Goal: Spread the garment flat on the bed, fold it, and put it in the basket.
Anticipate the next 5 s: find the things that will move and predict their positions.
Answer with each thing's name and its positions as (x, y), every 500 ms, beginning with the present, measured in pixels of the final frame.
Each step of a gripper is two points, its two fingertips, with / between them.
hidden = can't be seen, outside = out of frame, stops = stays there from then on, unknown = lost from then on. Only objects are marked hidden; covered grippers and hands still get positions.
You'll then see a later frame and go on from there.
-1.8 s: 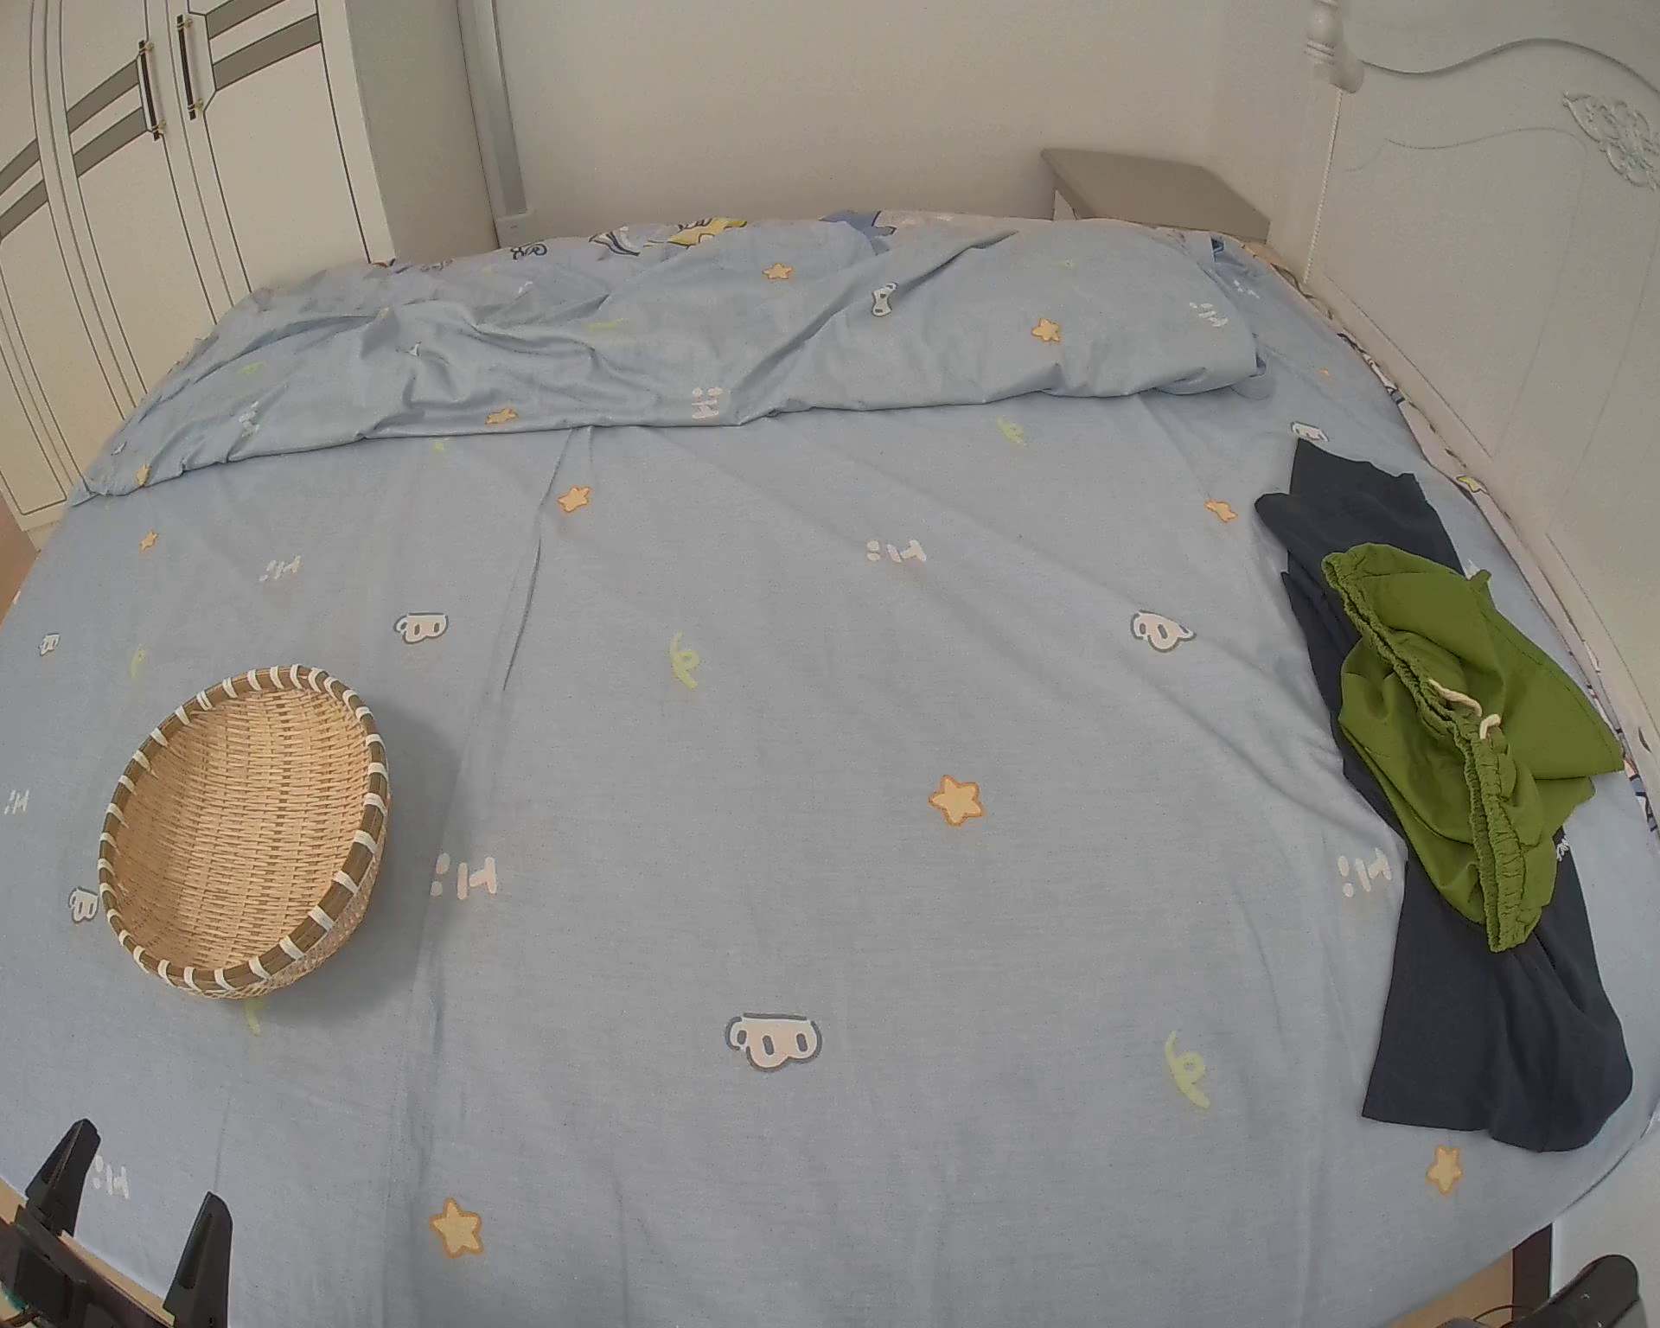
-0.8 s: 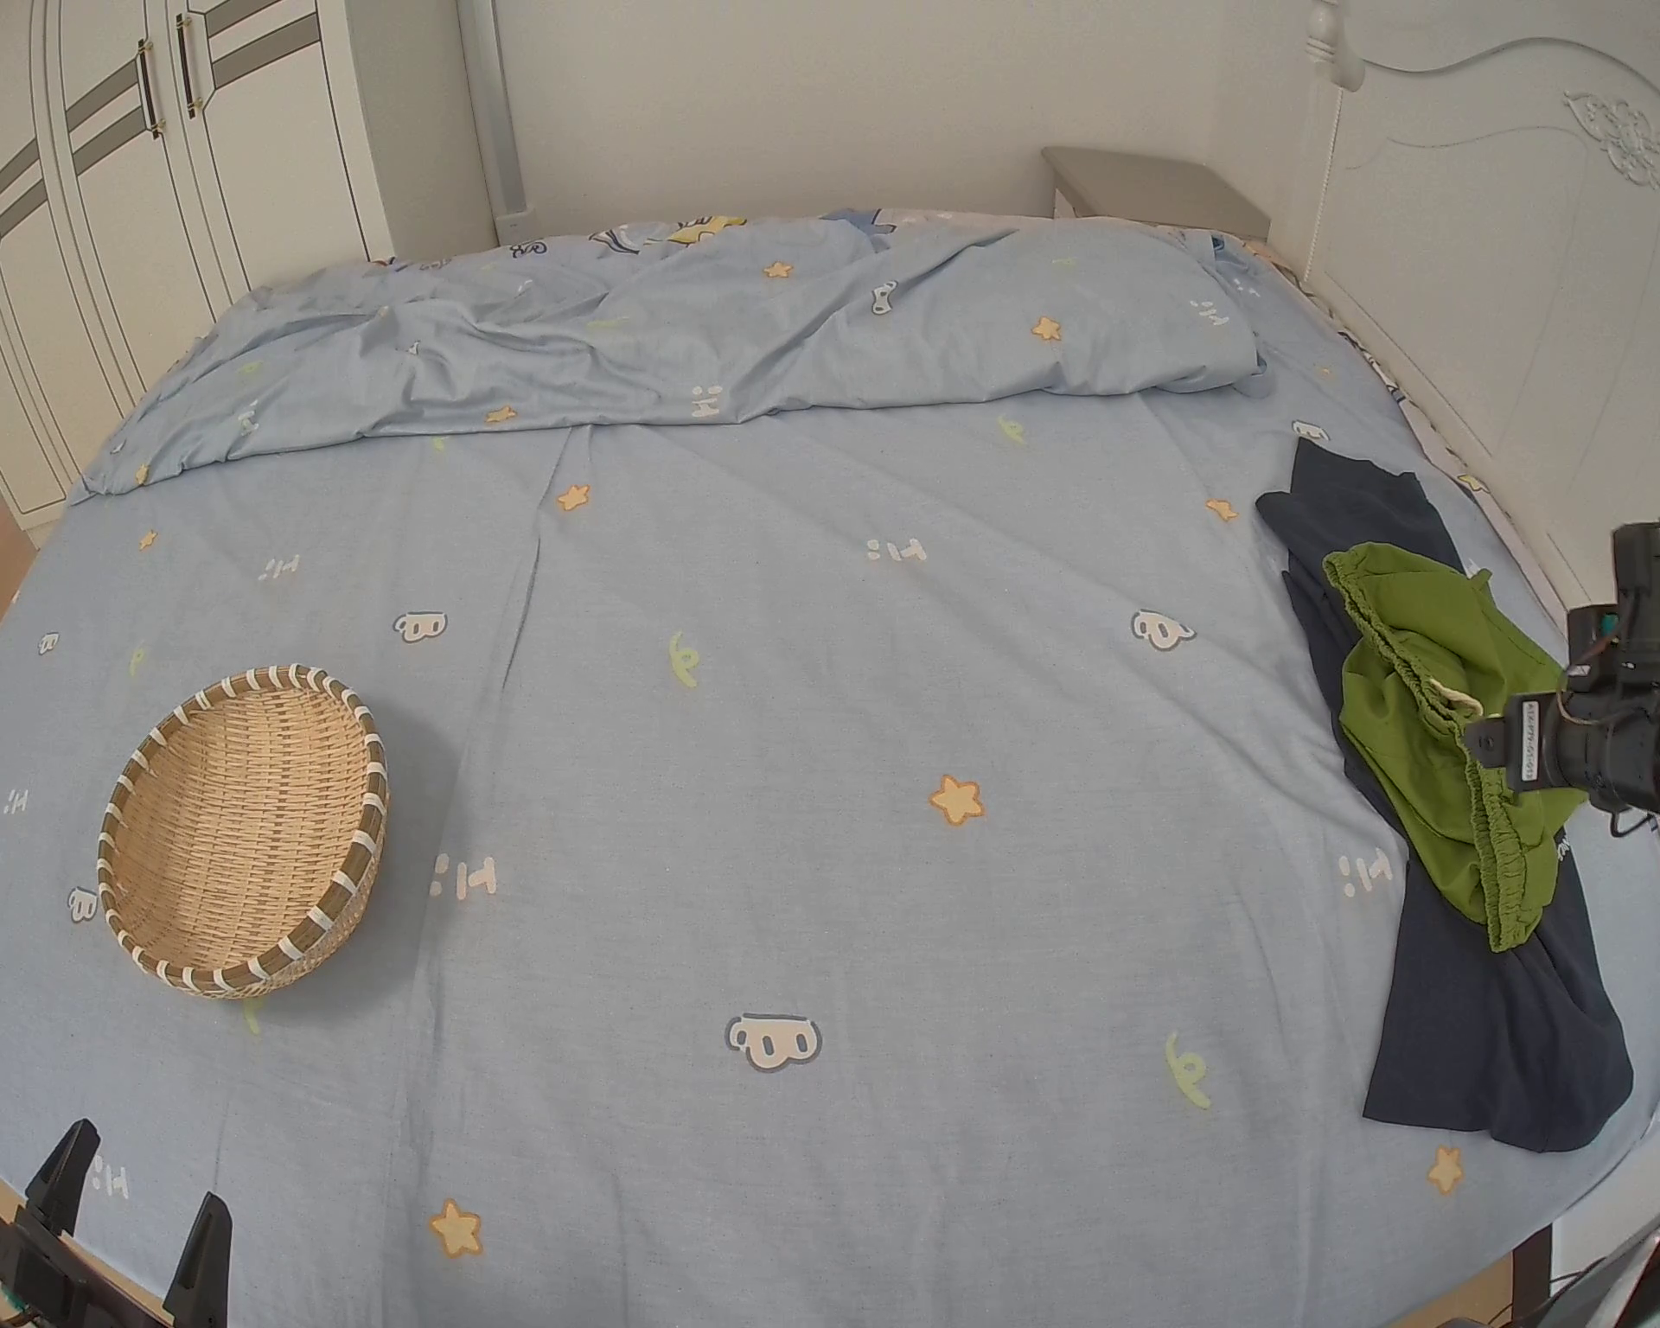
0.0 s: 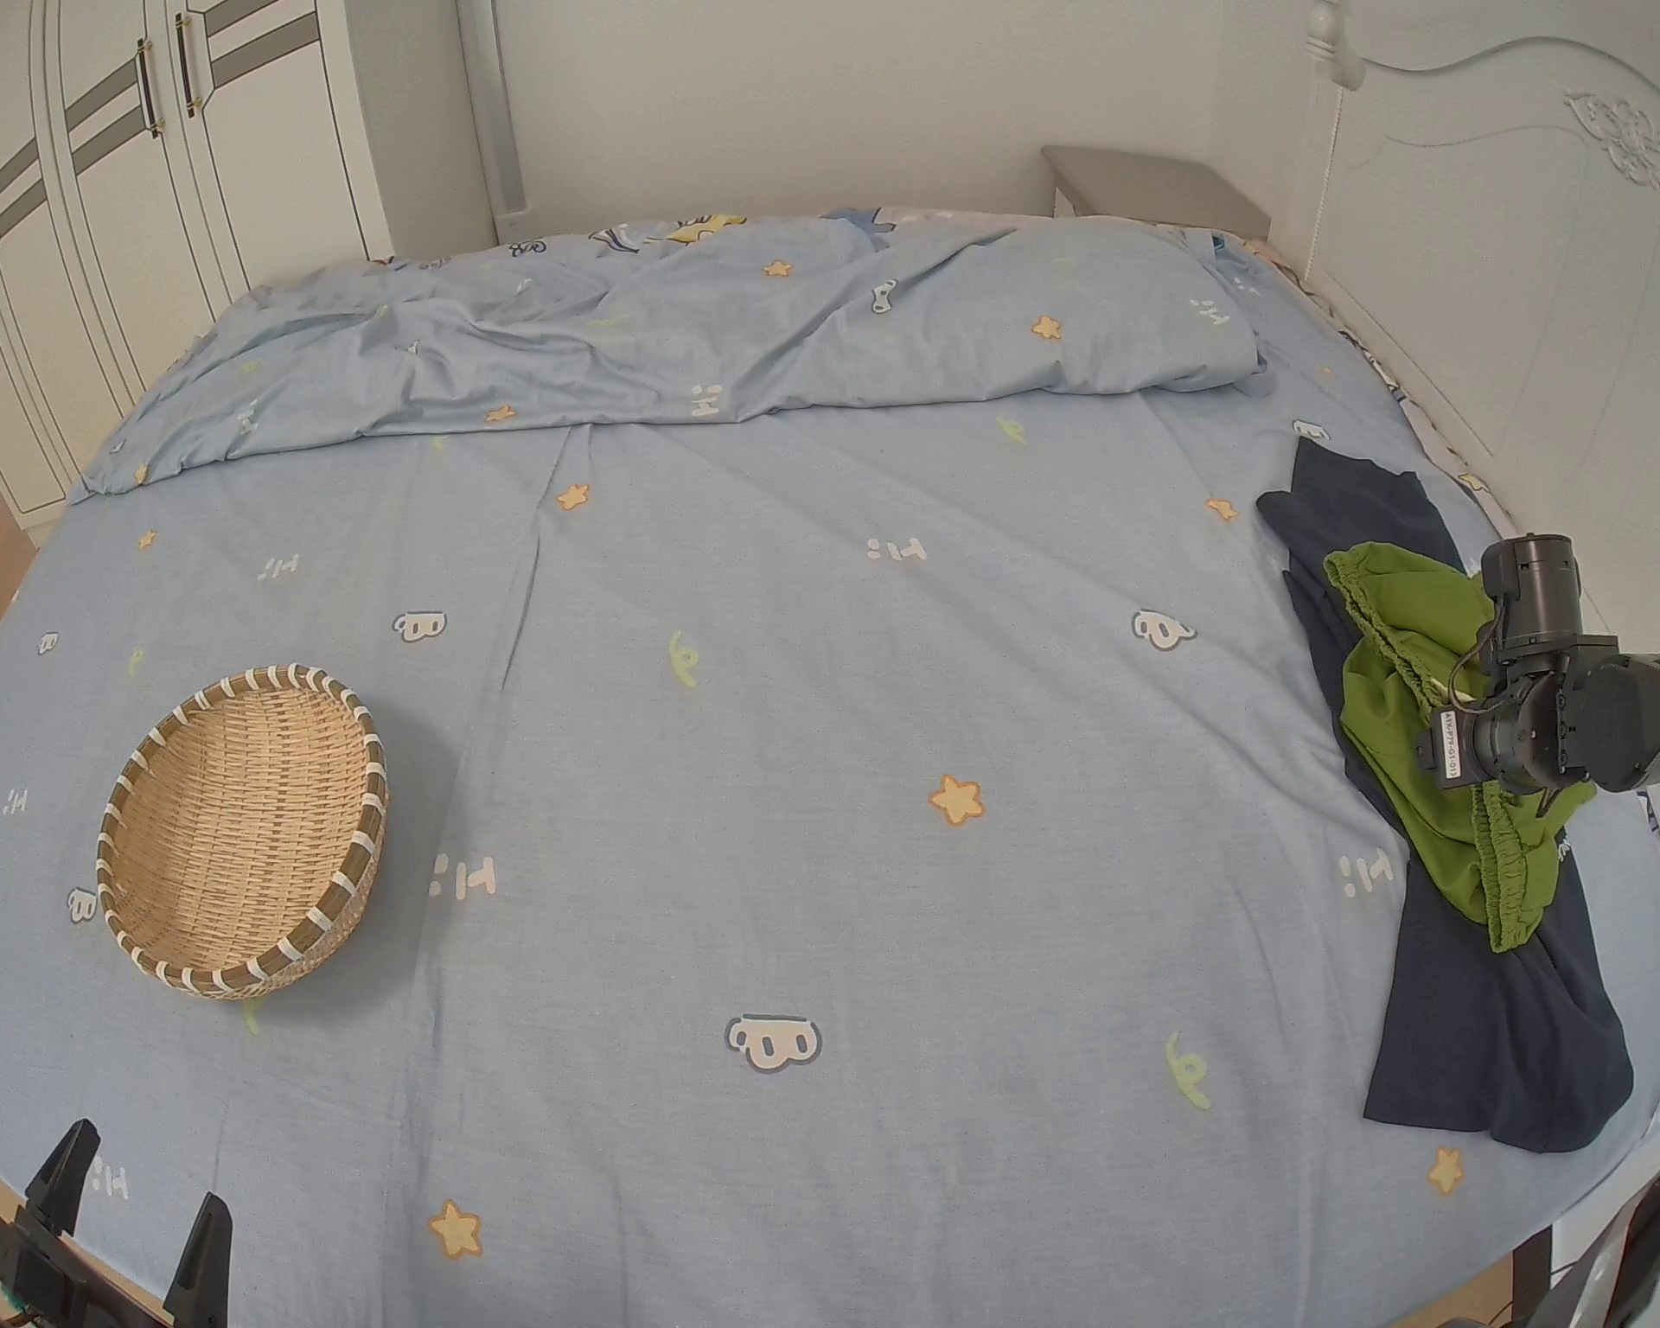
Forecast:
green drawstring shorts: (1463, 731) (1465, 731) (1461, 731) (1421, 742) (1324, 782) (1095, 851) (1007, 887) (1009, 900) (965, 900) (949, 905) (949, 905)
robot's left gripper: (85, 1116)/(207, 1191) (85, 1116)/(207, 1191) (85, 1116)/(207, 1191) (85, 1116)/(207, 1191) (85, 1116)/(207, 1191) (85, 1116)/(207, 1191) (85, 1116)/(207, 1191) (85, 1116)/(207, 1191) (85, 1115)/(207, 1191) (67, 1102)/(181, 1180) (55, 976)/(109, 1057)
robot's right gripper: (1418, 749)/(1522, 724) (1468, 752)/(1480, 750) (1445, 745)/(1456, 742) (1322, 630)/(1336, 633) (1163, 634)/(1181, 638) (847, 631)/(870, 635) (668, 646)/(727, 658) (605, 769)/(796, 781) (667, 834)/(872, 822) (749, 833)/(967, 824) (1060, 716)/(1197, 782)

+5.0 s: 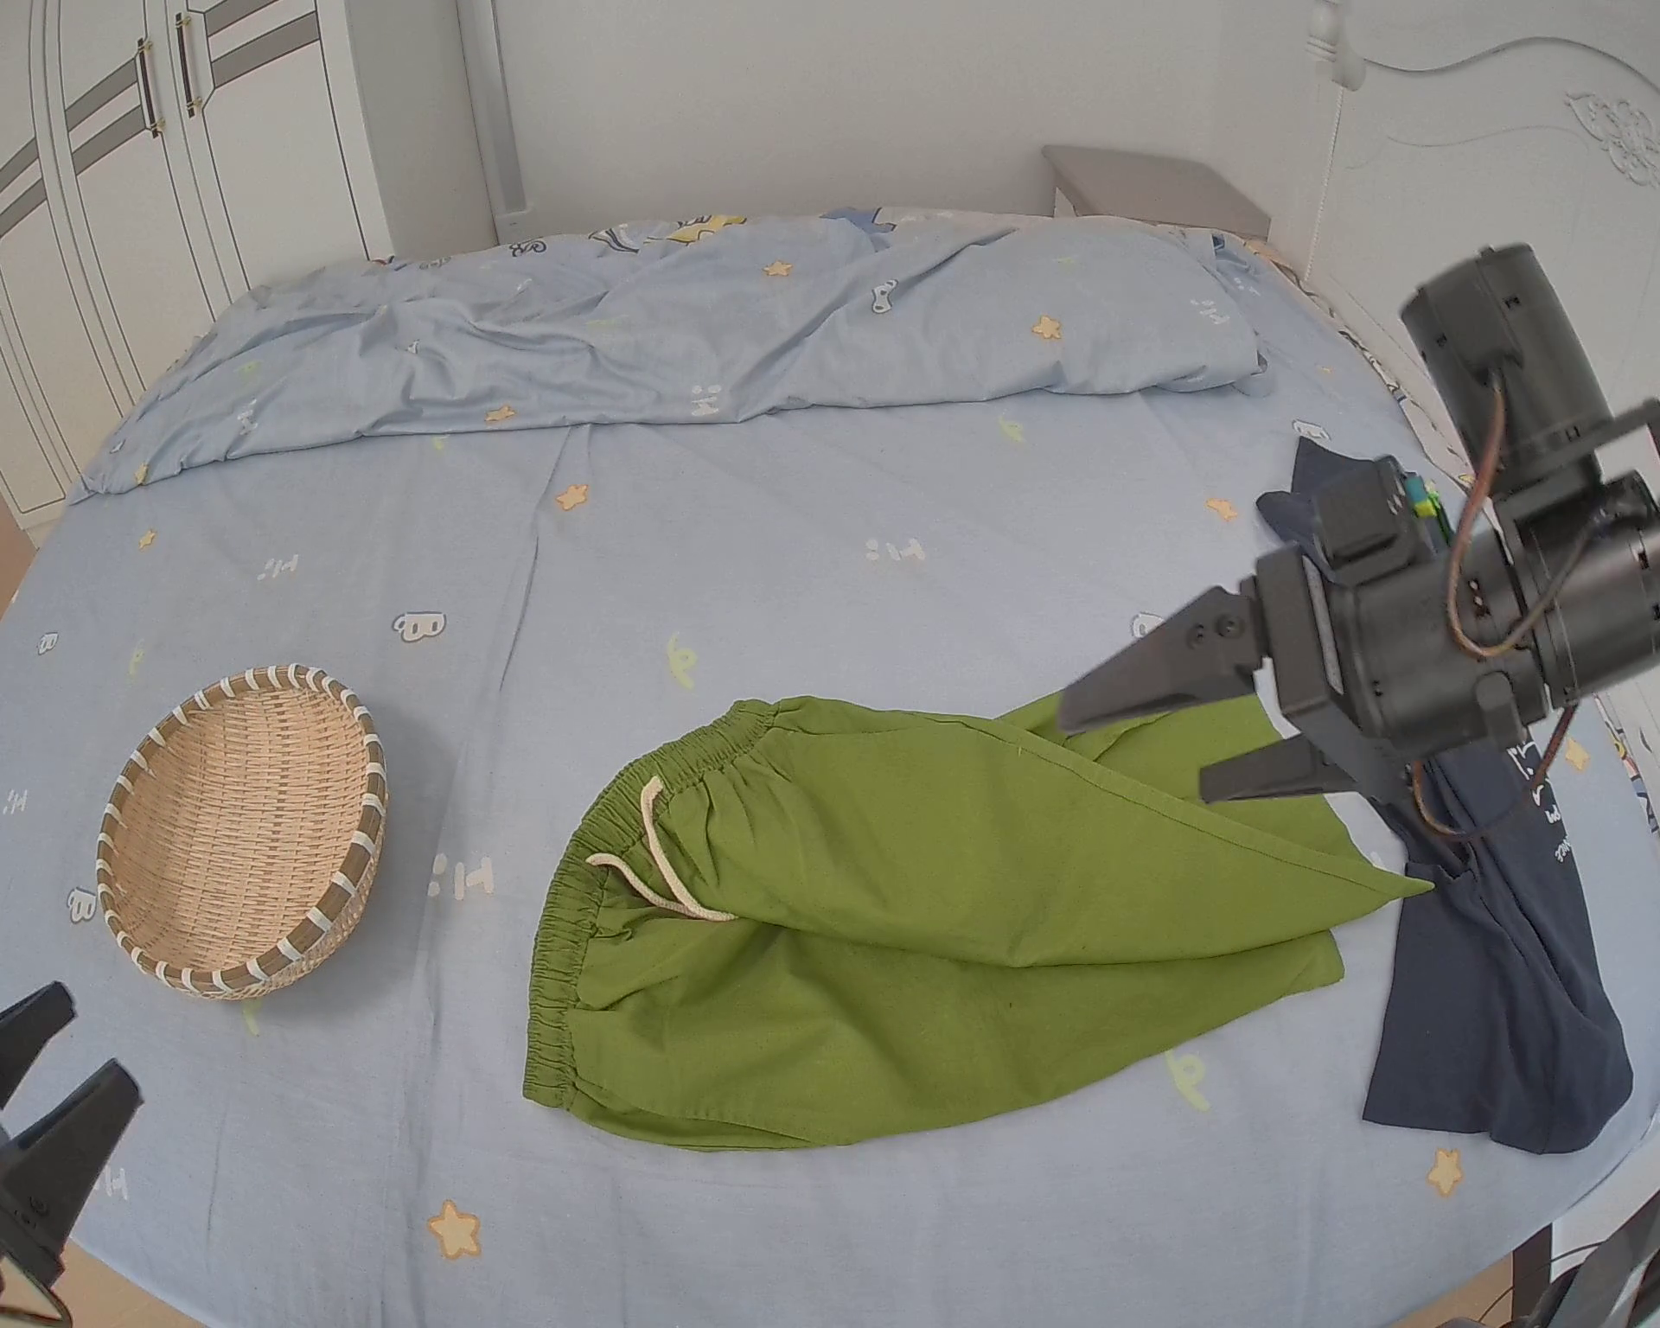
green drawstring shorts: (949, 905) (949, 905) (949, 905) (949, 905) (949, 905) (938, 910) (927, 913) (918, 913) stops
robot's left gripper: (55, 976)/(109, 1057) (346, 1004)/(414, 1030) (445, 1063)/(492, 1074) (502, 1073)/(550, 1082) (544, 1061)/(592, 1069) (568, 1076)/(572, 1077) (515, 1086)/(518, 1085) (490, 1069)/(493, 1067) stops
robot's right gripper: (1060, 716)/(1197, 782) (1257, 758)/(1340, 834) (1321, 775)/(1387, 845) (1324, 772)/(1387, 842) (1324, 775)/(1387, 844) (1321, 775)/(1384, 843) (1303, 880)/(1374, 913) (1317, 951)/(1371, 971) (1276, 975)/(1323, 999) (1246, 982)/(1287, 1006) (1244, 965)/(1275, 993)

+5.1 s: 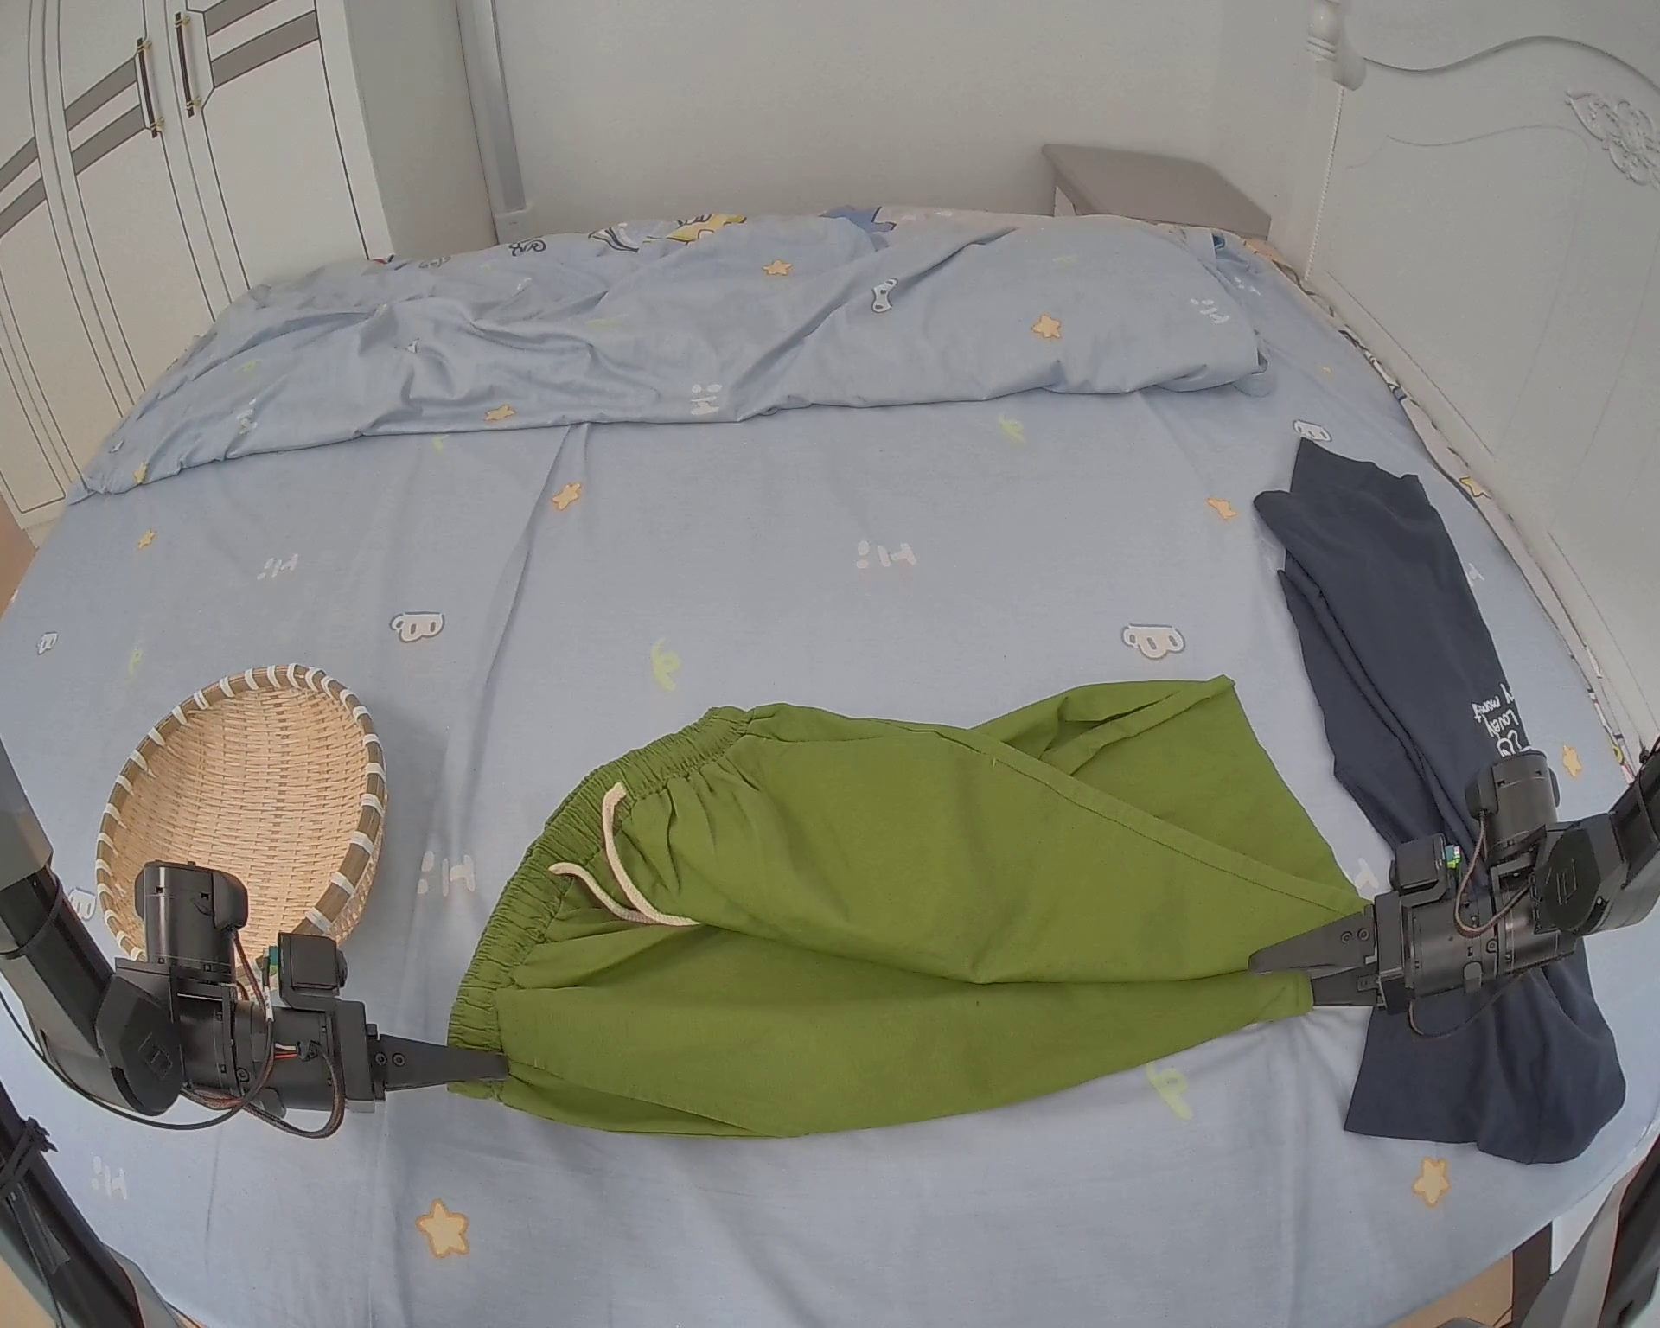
green drawstring shorts: (910, 913) (910, 913) (913, 916) (910, 980) (907, 1043) (905, 1082) stops
robot's left gripper: (491, 1056)/(494, 1054) (491, 1056)/(493, 1054) (478, 1047)/(481, 1044) (445, 1128)/(447, 1125) (446, 1234)/(450, 1234) (431, 1247)/(476, 1242) (395, 1212)/(436, 1189) (331, 901)/(368, 865) (517, 755)/(594, 706) (631, 847)/(718, 807) (686, 872)/(711, 863)
robot's right gripper: (1248, 963)/(1277, 993) (1269, 981)/(1271, 983) (1297, 986)/(1299, 989) (1332, 1066)/(1334, 1068) (1302, 1164)/(1305, 1164) (1273, 1191)/(1310, 1197) (1329, 1177)/(1379, 1157) (1409, 1043)/(1455, 1005) (1387, 922)/(1434, 891) (1342, 941)/(1393, 907) (1335, 948)/(1387, 915)

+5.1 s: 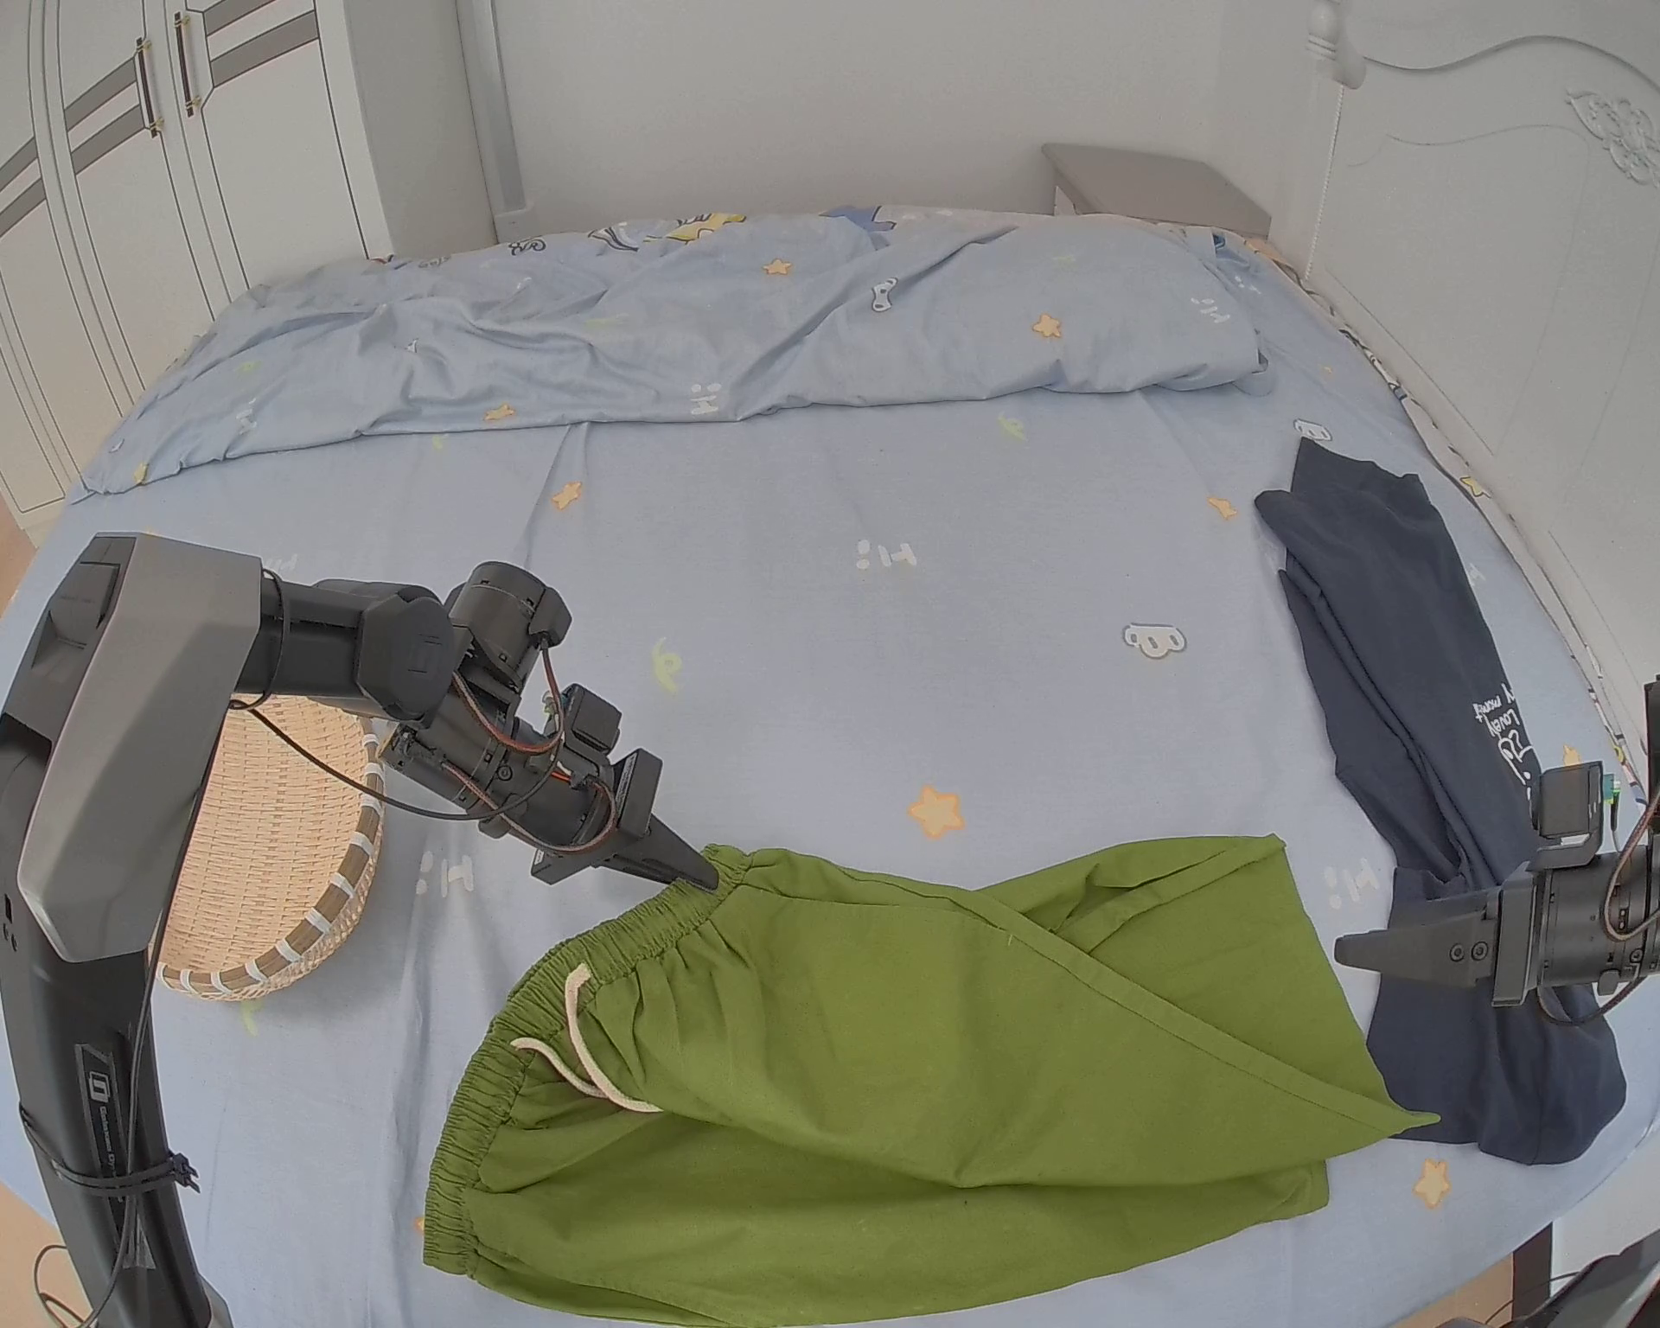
green drawstring shorts: (905, 1082) (900, 1074) (885, 1062) (869, 1050) (866, 1048) (866, 1048) (866, 1046) (868, 1026) (875, 979) (885, 924) (887, 892)
robot's left gripper: (697, 873)/(705, 870) (675, 850)/(683, 846) (576, 770)/(583, 766) (576, 774)/(583, 769) (572, 772)/(579, 767) (576, 774)/(583, 770) (573, 773)/(579, 769) (544, 743)/(551, 738) (489, 673)/(496, 669) (454, 647)/(460, 643) (449, 608)/(455, 604)
robot's right gripper: (1334, 948)/(1386, 916) (1335, 947)/(1387, 916) (1358, 933)/(1413, 918) (1329, 964)/(1389, 969) (1293, 985)/(1354, 994) (1310, 968)/(1328, 972) (1328, 953)/(1332, 954) (1337, 816)/(1341, 818) (1346, 643)/(1349, 645) (1265, 508)/(1270, 511) (1213, 479)/(1218, 481)

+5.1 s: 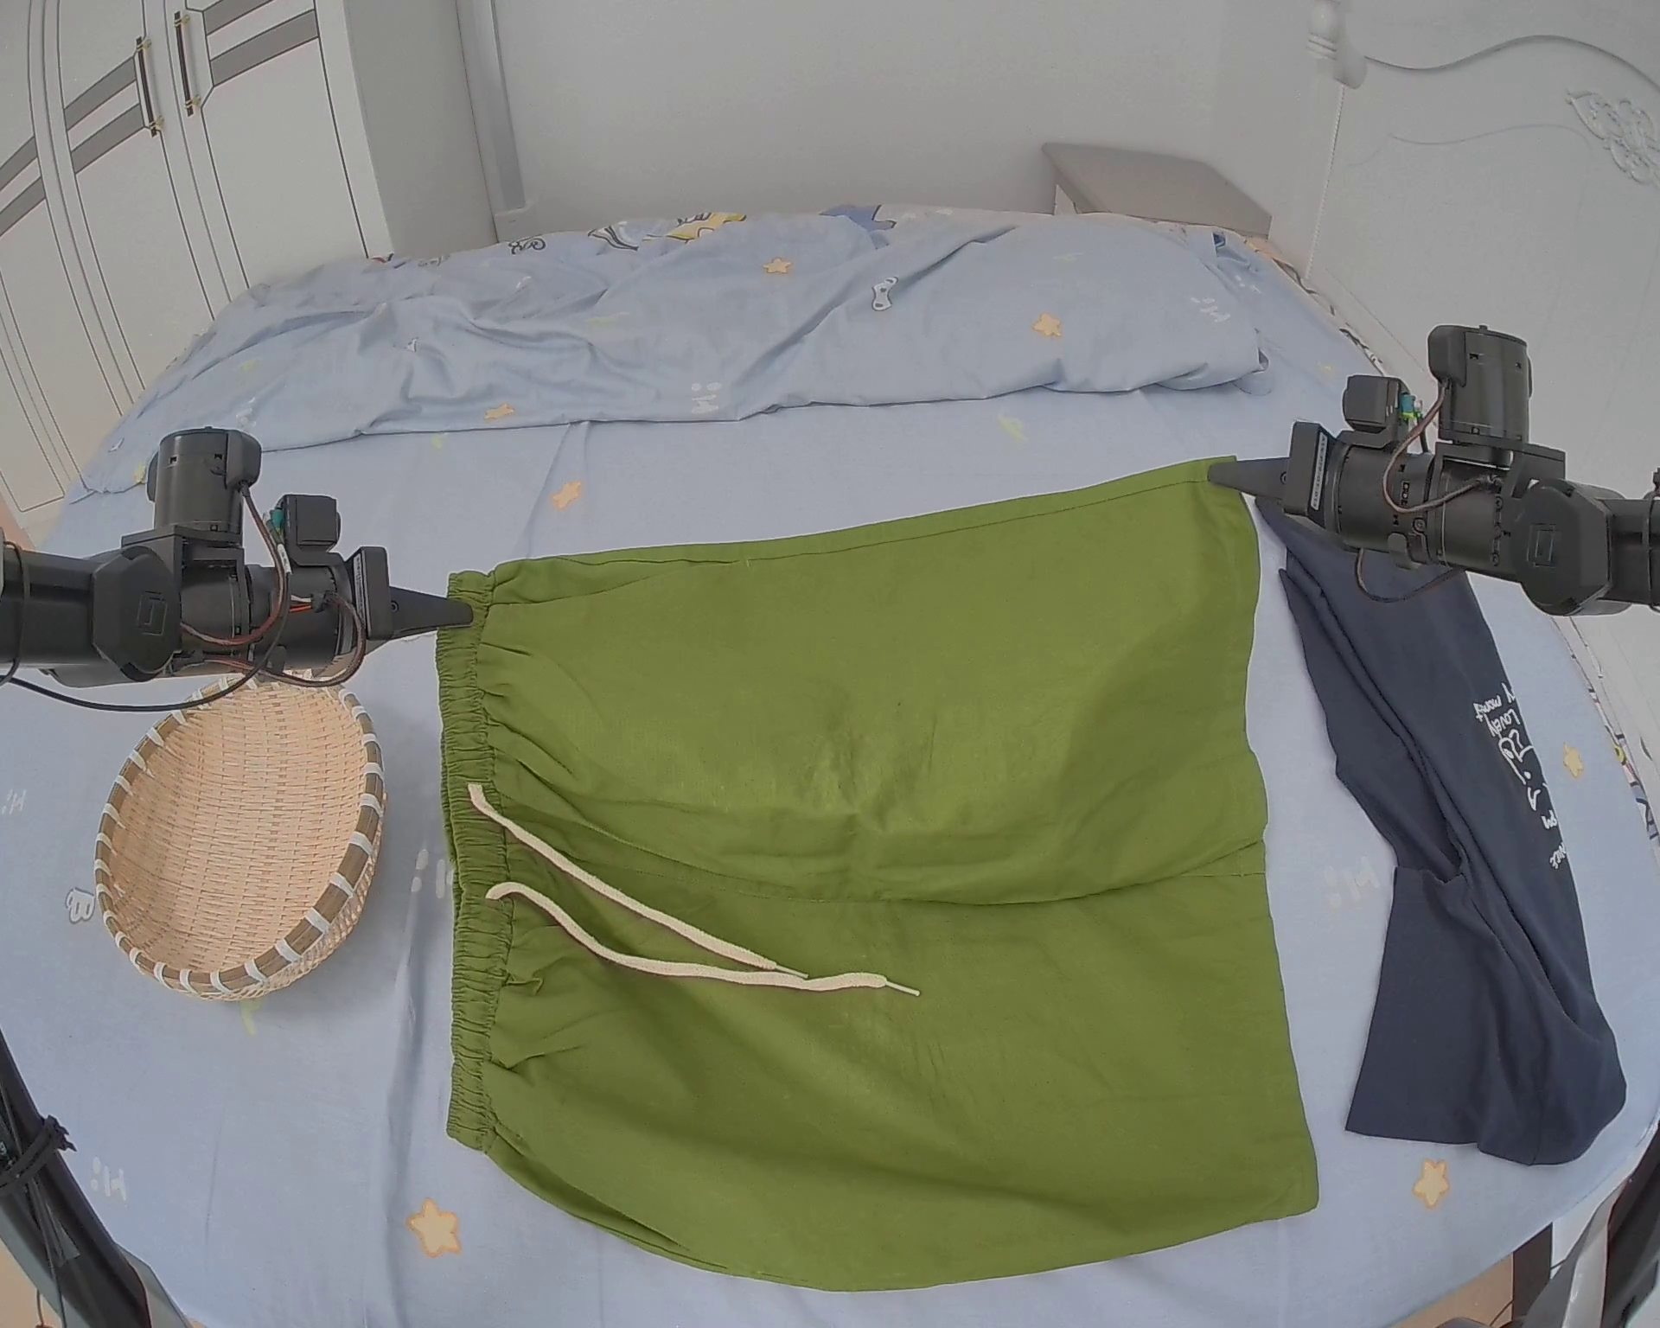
green drawstring shorts: (887, 887) (882, 892) (882, 903) (880, 926) (879, 931) (879, 931) (879, 931) (879, 931) (880, 931) (879, 935) (873, 944)
robot's left gripper: (452, 609)/(458, 606) (462, 621)/(468, 618) (470, 630)/(475, 628) (476, 645)/(496, 636) (453, 652)/(521, 622) (439, 797)/(510, 761) (408, 1101)/(460, 1081) (440, 1134)/(493, 1132) (476, 1103)/(527, 1087) (493, 1119)/(498, 1117) (454, 1172)/(459, 1169)
robot's right gripper: (1206, 477)/(1211, 480) (1191, 484)/(1196, 486) (1184, 514)/(1189, 516) (1136, 539)/(1193, 552) (1145, 537)/(1227, 563) (1212, 743)/(1295, 776) (1267, 964)/(1339, 981) (1288, 977)/(1356, 988) (1292, 974)/(1359, 984) (1292, 979)/(1359, 990) (1275, 1164)/(1343, 1150)

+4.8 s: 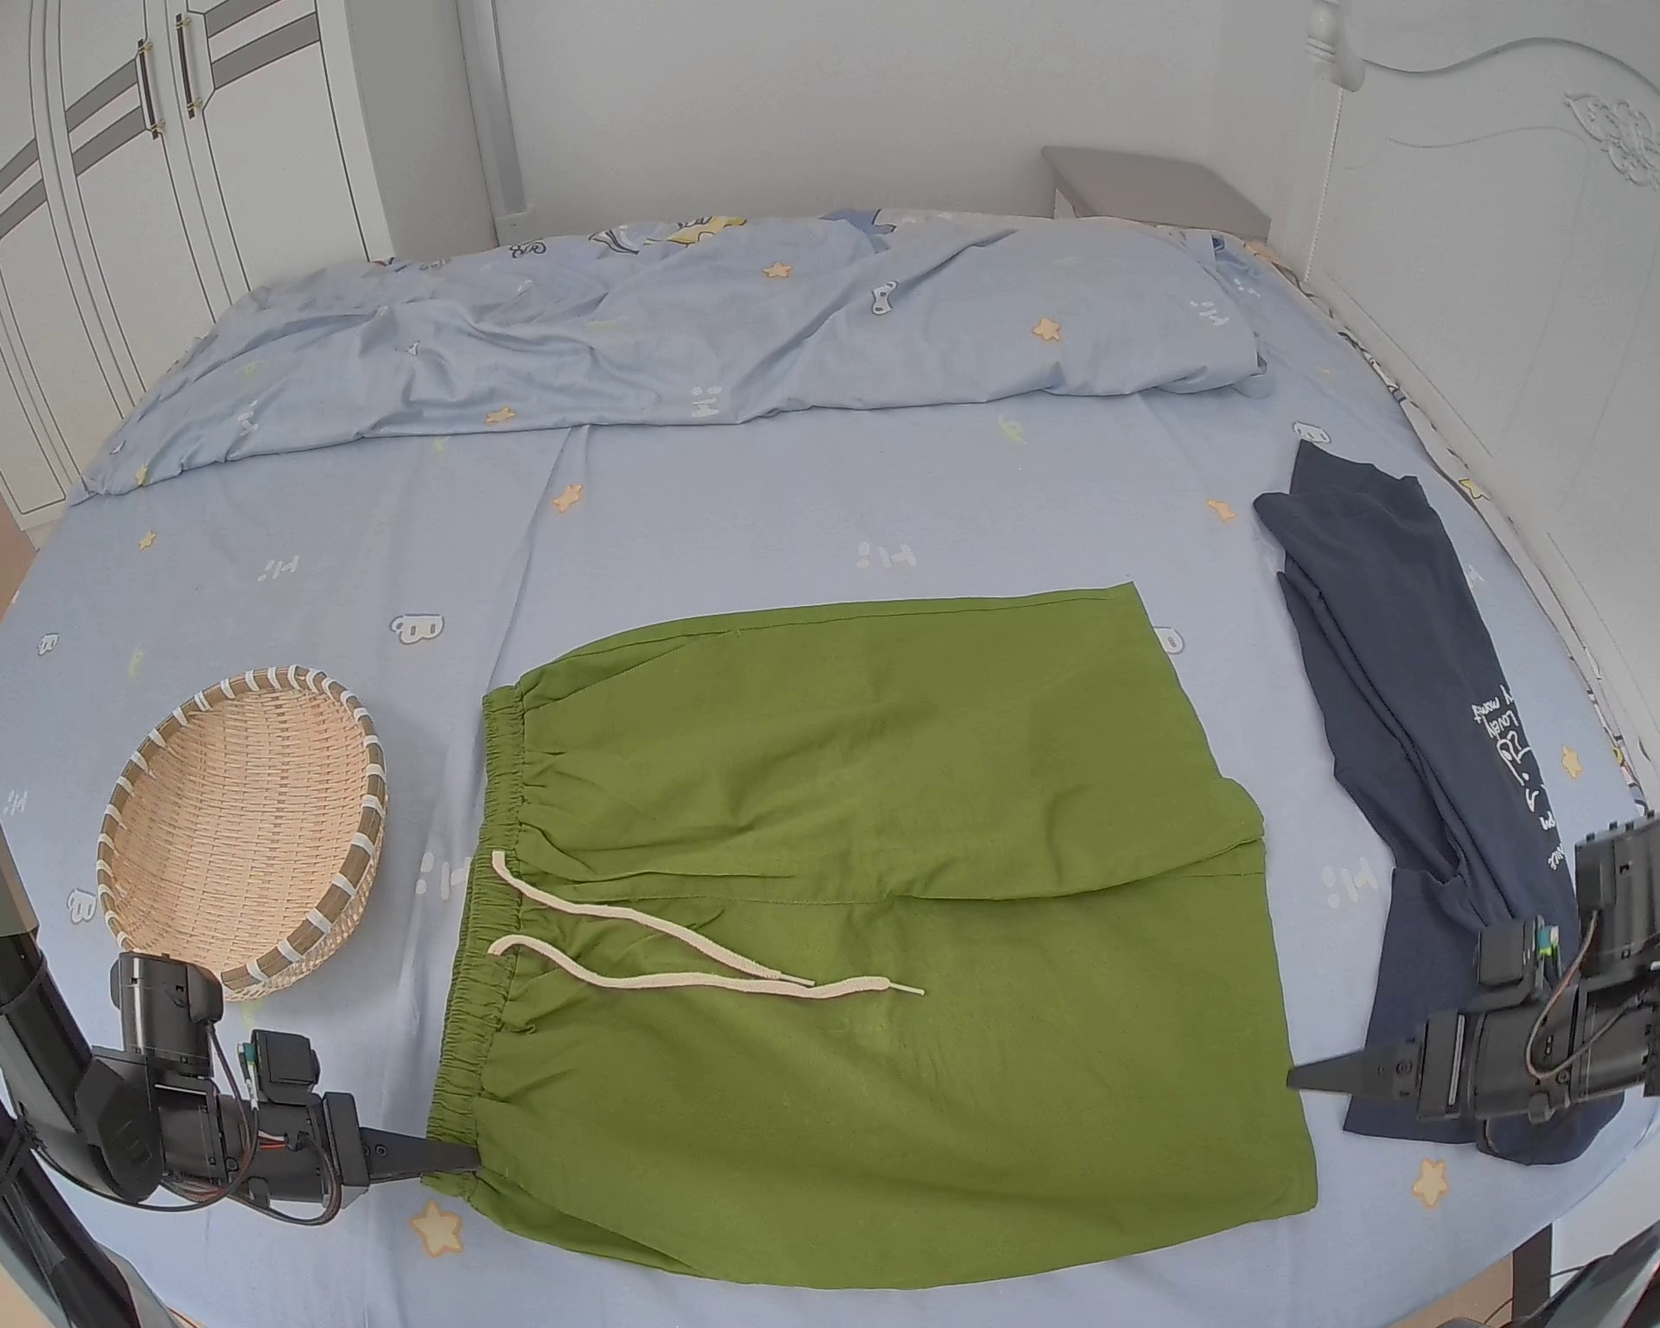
green drawstring shorts: (874, 942) (870, 947) (869, 949) (869, 949) (869, 951) (868, 974) (867, 1008) (873, 976) (881, 891) (888, 806) (877, 791)
robot's left gripper: (463, 1152)/(467, 1149) (449, 1173)/(454, 1171) (449, 1171)/(454, 1169) (450, 1168)/(455, 1166) (449, 1169)/(454, 1167) (438, 1208)/(443, 1205) (412, 1257)/(417, 1255) (387, 1183)/(391, 1178) (336, 900)/(339, 890) (383, 787)/(388, 775) (404, 773)/(409, 762)
robot's right gripper: (1283, 1074)/(1352, 1074) (1253, 1193)/(1322, 1176) (1222, 1205)/(1286, 1194) (1208, 1212)/(1264, 1206) (1234, 1211)/(1240, 1210) (1258, 1252)/(1263, 1251) (1277, 1273)/(1283, 1272) (1323, 1114)/(1328, 1115) (1346, 755)/(1351, 761) (1271, 552)/(1277, 560) (1204, 539)/(1210, 547)

